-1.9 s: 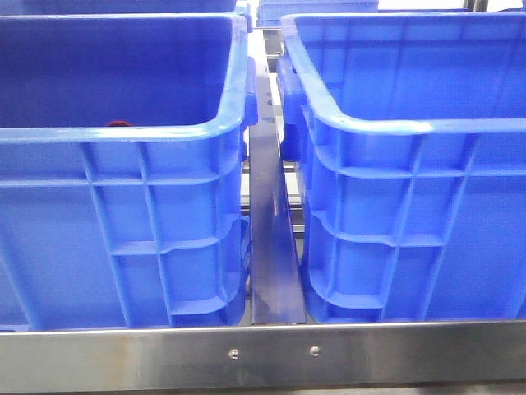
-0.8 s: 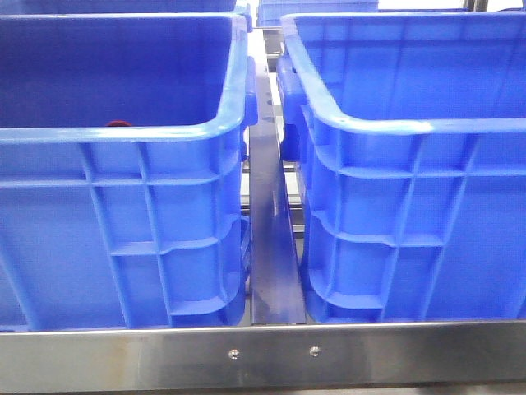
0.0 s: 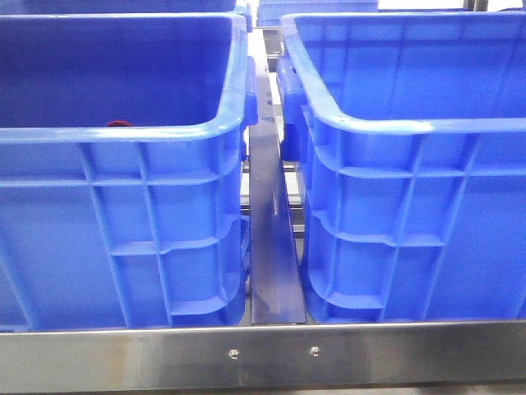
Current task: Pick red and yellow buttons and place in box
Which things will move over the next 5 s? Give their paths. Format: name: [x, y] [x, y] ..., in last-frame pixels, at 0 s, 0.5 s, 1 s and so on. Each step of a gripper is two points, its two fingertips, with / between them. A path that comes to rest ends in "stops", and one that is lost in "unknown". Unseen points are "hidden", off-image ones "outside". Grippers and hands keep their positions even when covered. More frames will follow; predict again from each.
yellow push button: hidden hidden hidden hidden [44, 151] [49, 58] [154, 22] [270, 0] [273, 0] [276, 0] [278, 0]
left gripper: outside outside outside [0, 188]/[56, 177] [15, 184]/[45, 175] [33, 102]/[59, 86] [137, 56]/[162, 45] [248, 21]/[273, 13] [251, 21]/[277, 13] [254, 21]/[281, 13] [256, 21]/[284, 13]

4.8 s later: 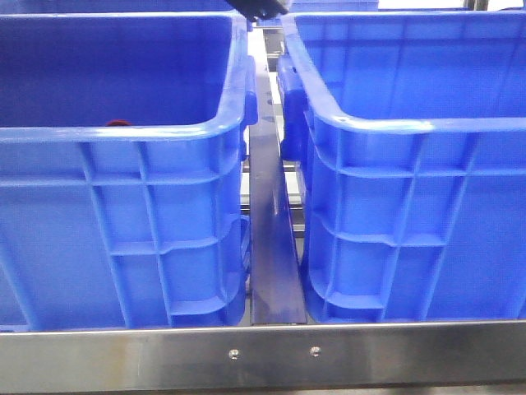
yellow push button: [278, 0] [278, 0] [278, 0] [278, 0] [296, 1] [340, 3] [384, 5] [436, 36] [456, 93] [438, 116] [422, 120]
right gripper: outside outside outside outside outside outside outside outside [433, 71]/[474, 73] [415, 97]/[453, 99] [397, 96]/[438, 98]

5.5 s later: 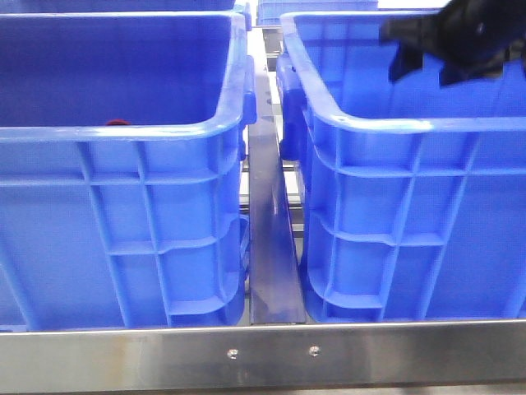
red push button: [118, 146] [118, 146] [118, 146] hidden [130, 110] [155, 10] [198, 11] [241, 12] [276, 13] [276, 12] [296, 10]
left gripper: outside outside [41, 123]/[118, 113] [72, 189]/[141, 179] [105, 149]/[137, 139] [136, 44]/[163, 33] [176, 49]/[204, 35] [217, 53]/[245, 36] [250, 57]/[278, 38] [249, 55]/[277, 37] [235, 52]/[282, 38]
right gripper: [392, 80]/[442, 84] [414, 44]/[470, 51] [442, 16]/[503, 25] [442, 16]/[503, 25] [442, 16]/[503, 25] [441, 16]/[502, 26] outside outside outside [309, 11]/[324, 4] [293, 0]/[307, 0]

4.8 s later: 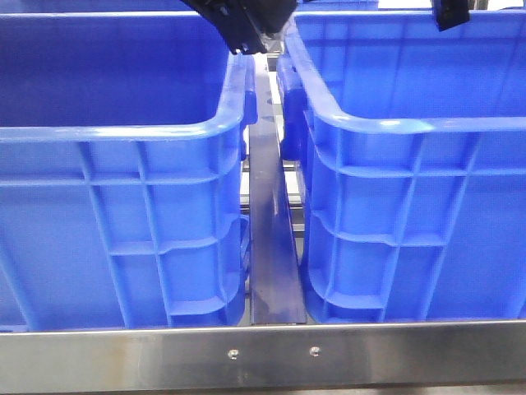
red push button: [276, 12] [325, 8] [487, 59] [499, 105] [498, 122] [501, 127] stops
left gripper: [249, 53]/[276, 35] [214, 49]/[290, 43] [214, 50]/[292, 43] [219, 49]/[297, 38] [219, 49]/[297, 39] [220, 46]/[298, 35] outside outside outside outside outside
right gripper: [293, 0]/[307, 0] outside [477, 26]/[511, 30] [482, 83]/[516, 86] [476, 105]/[510, 105] [471, 86]/[524, 89] outside outside outside outside outside

